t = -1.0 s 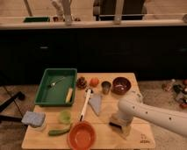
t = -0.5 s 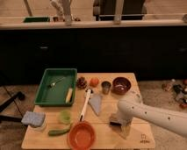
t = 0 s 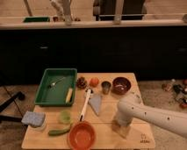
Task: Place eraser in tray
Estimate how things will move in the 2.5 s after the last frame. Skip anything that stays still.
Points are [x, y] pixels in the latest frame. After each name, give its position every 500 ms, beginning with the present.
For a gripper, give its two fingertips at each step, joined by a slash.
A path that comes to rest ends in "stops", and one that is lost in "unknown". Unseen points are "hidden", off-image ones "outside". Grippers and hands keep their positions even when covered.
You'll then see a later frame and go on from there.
black and white eraser: hidden hidden [123, 124] [124, 124] [124, 122] [124, 121]
robot's right gripper: [124, 135]/[112, 118] [125, 135]/[114, 118] [126, 133]/[114, 116] [128, 130]/[111, 117] [129, 127]/[111, 116] [131, 123]/[114, 113]

